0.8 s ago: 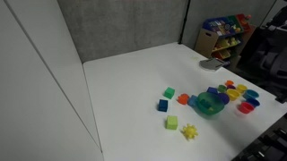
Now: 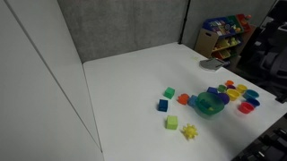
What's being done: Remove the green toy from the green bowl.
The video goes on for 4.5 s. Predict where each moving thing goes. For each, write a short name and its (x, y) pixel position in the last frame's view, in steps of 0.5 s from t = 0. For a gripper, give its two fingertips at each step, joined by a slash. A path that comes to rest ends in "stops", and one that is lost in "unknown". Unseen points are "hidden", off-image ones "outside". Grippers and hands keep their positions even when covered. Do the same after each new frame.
dark green toy: (205, 104) (205, 104) (205, 104) (205, 104) (205, 104) (205, 104) (206, 103) (206, 98) (202, 99) (195, 114)
gripper: (255, 48)/(253, 51) (242, 63)/(236, 67) (232, 77)/(225, 81) (227, 90)/(218, 93) (219, 97)/(211, 100) (213, 101)/(204, 103) (208, 103)/(204, 104) (209, 98)/(206, 99) (206, 87)/(202, 88) (217, 77)/(210, 81)

